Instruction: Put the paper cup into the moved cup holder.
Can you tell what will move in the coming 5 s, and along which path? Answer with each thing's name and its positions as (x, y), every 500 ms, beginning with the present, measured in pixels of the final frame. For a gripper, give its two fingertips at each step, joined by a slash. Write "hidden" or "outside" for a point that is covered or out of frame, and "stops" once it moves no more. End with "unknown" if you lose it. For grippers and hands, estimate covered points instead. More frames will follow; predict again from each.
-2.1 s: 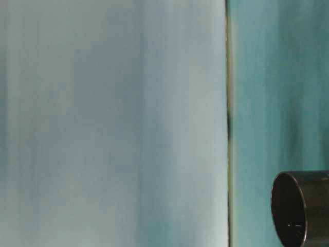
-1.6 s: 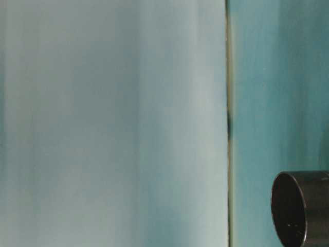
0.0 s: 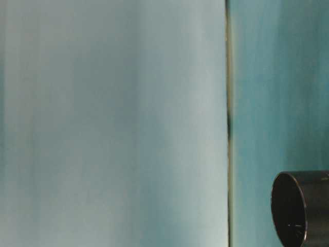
black cup holder with handle: (303, 209) (303, 209) (303, 209) (303, 209) (303, 209) (302, 205) (297, 185) (285, 141) (281, 108) (292, 103) (296, 103)
left gripper: outside outside outside outside outside outside (307, 227)/(300, 225) (288, 183)/(279, 181) (280, 151)/(270, 148) (296, 146)/(285, 143) (304, 145)/(293, 142)

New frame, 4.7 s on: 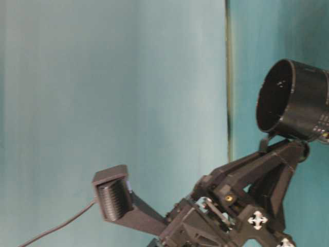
black cup holder with handle: (295, 102) (297, 103) (300, 108) stops
left gripper: (301, 145)/(289, 142) (307, 145)/(295, 142) (320, 147)/(295, 144) (324, 150)/(292, 148) (315, 176)/(285, 170) (305, 203)/(278, 193) (296, 229)/(271, 216) stops

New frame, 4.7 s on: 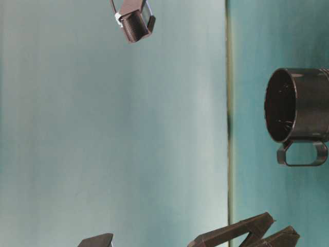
white paper cup: hidden hidden hidden (189, 68) (221, 95) (250, 105) (264, 106) (274, 104) stops
left gripper: (296, 231)/(270, 217) (296, 231)/(270, 217) (296, 231)/(270, 217) (296, 231)/(270, 217) (296, 231)/(271, 217) (296, 230)/(271, 216) (297, 230)/(271, 216) (297, 223)/(271, 211) stops
right gripper: outside outside outside (173, 60)/(171, 58) (209, 86)/(207, 83) (243, 96)/(241, 93) (257, 97)/(255, 94) (267, 94)/(265, 91) (267, 98)/(265, 96) (267, 105)/(256, 91) (261, 105)/(248, 85)

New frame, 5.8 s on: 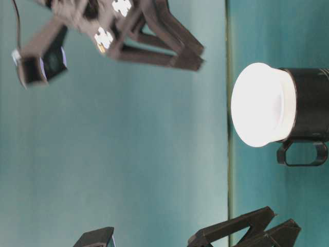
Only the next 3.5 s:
right gripper: (200, 65)/(203, 50) (190, 30)/(195, 22) (181, 17)/(187, 11) (183, 16)/(187, 8) stops

